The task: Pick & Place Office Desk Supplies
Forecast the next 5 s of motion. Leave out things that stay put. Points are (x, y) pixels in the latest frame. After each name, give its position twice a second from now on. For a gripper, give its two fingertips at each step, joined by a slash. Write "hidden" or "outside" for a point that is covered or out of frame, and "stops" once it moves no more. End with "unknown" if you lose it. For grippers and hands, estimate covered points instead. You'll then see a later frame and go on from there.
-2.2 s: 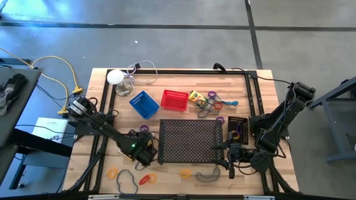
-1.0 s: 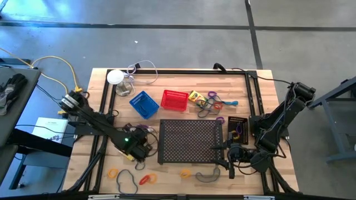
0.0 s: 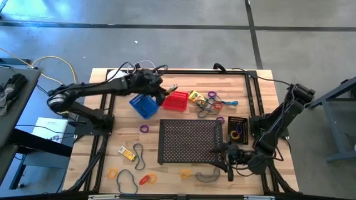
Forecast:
slim yellow packet: (171, 89) (175, 93) (177, 95) (183, 97) (182, 100) stops
robot's left gripper: (168, 92)/(169, 94) (171, 94)/(172, 95) (170, 93)/(172, 96) (169, 92)/(171, 96) (141, 116)/(141, 121) (130, 138)/(130, 143) (125, 145)/(125, 150) (123, 149)/(123, 154) (125, 149)/(125, 154) (127, 151)/(127, 156) (128, 150)/(127, 154)
robot's right gripper: (209, 163)/(209, 152) (208, 163)/(209, 153) (208, 164)/(208, 154) (208, 164)/(208, 154) (201, 155)/(203, 145) (197, 157)/(196, 147) (199, 163)/(196, 153) (197, 160)/(195, 150) (196, 158)/(193, 148) stops

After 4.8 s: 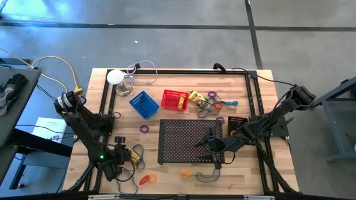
yellow and white box: (131, 154) (133, 153) (133, 153) (132, 151) (138, 141) (150, 121) (158, 100) hidden hidden (179, 94) (180, 97)
robot's left gripper: (128, 151)/(127, 156) (128, 151)/(128, 153) (128, 154)/(128, 154) (127, 154)/(127, 154) (128, 141)/(128, 141) (146, 122)/(146, 122) (153, 92)/(153, 92) (166, 85)/(166, 85) (170, 90)/(170, 90) (174, 95)/(174, 95) (175, 98)/(175, 98)
robot's right gripper: (196, 158)/(194, 148) (196, 158)/(194, 148) (196, 158)/(194, 148) (196, 158)/(194, 148) (196, 160)/(194, 150) (196, 166)/(193, 156) (197, 171)/(194, 160) stops

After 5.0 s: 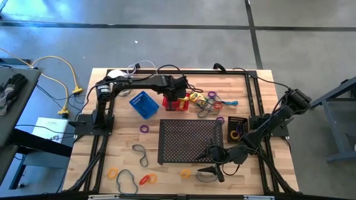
yellow and white box: (180, 97) (180, 97) (177, 99) (175, 102) stops
robot's left gripper: (175, 98)/(175, 98) (175, 98)/(175, 98) (174, 94)/(174, 96) (170, 98)/(170, 101) (154, 138)/(153, 140) (151, 145)/(151, 148) (155, 145)/(154, 149) (157, 145)/(157, 148) (158, 144)/(159, 147) stops
robot's right gripper: (197, 171)/(195, 160) (198, 171)/(195, 161) (198, 171)/(195, 161) (199, 174)/(196, 164) (197, 156)/(196, 145) (220, 118)/(224, 111) (232, 102)/(239, 98) (233, 99)/(240, 96) (233, 103)/(239, 99) stops

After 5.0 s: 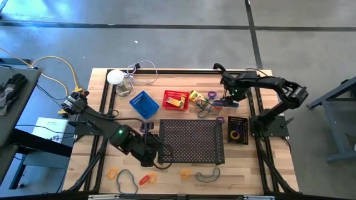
blue scissors: (228, 104) (228, 104) (228, 104) (228, 104) (228, 104) (228, 104) (227, 104) (227, 104) hidden (209, 108) (203, 119)
robot's left gripper: (160, 142)/(160, 145) (160, 142)/(160, 145) (160, 142)/(160, 145) (160, 142)/(160, 145) (160, 141)/(160, 145) (160, 141)/(160, 145) (160, 141)/(160, 145) (160, 141)/(160, 145) (163, 138)/(163, 141) (170, 116)/(171, 119) (186, 121)/(186, 124)
robot's right gripper: (232, 103)/(237, 101) (234, 104)/(235, 104) (234, 104)/(234, 104) (233, 105)/(233, 105) (229, 104)/(232, 102) (226, 106)/(230, 102) (227, 104)/(230, 101) (230, 105)/(230, 105) (235, 97)/(235, 97) (224, 92)/(225, 92) (202, 115)/(202, 115)

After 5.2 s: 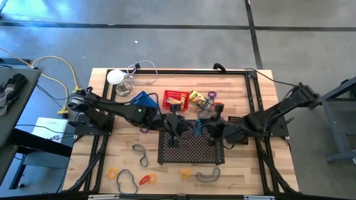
blue scissors: (199, 127) (196, 131) (196, 131) (196, 131) hidden (150, 105) stops
robot's left gripper: (190, 124)/(190, 128) (193, 130)/(193, 136) (194, 131)/(194, 134) (193, 131)/(193, 131) (171, 108)/(171, 108) (145, 94)/(145, 94) (143, 98)/(143, 98) (142, 103)/(142, 104) (137, 101)/(139, 104) (139, 112)/(141, 115) (139, 131)/(139, 134)
robot's right gripper: (198, 120)/(198, 120) (194, 122)/(194, 122) (194, 123)/(194, 123) (194, 132)/(194, 129) (201, 156)/(202, 145) (204, 162)/(204, 151) (204, 167)/(204, 156) (202, 164)/(202, 153) (201, 166)/(201, 155) (196, 159)/(196, 149) (197, 164)/(195, 153)

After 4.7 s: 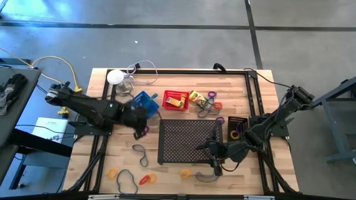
purple hair tie: (144, 129) (144, 129) hidden hidden hidden hidden (162, 148) (175, 158) (179, 158) (180, 157) (192, 157)
robot's left gripper: (144, 119)/(145, 122) (137, 130)/(138, 133) (142, 132)/(143, 135) (144, 131)/(145, 134) (143, 131)/(144, 134) (142, 138)/(142, 138) (162, 153)/(162, 153) (175, 161)/(175, 162) (176, 159)/(176, 159) (177, 157)/(177, 159) (178, 157)/(177, 164)
robot's right gripper: (196, 161)/(195, 151) (196, 163)/(194, 153) (194, 161)/(193, 150) (195, 160)/(193, 150) (195, 160)/(193, 150) (195, 161)/(193, 151) (193, 168)/(190, 158) (180, 163)/(179, 153) (180, 165)/(178, 157) (178, 156)/(178, 156) (192, 158)/(192, 158)

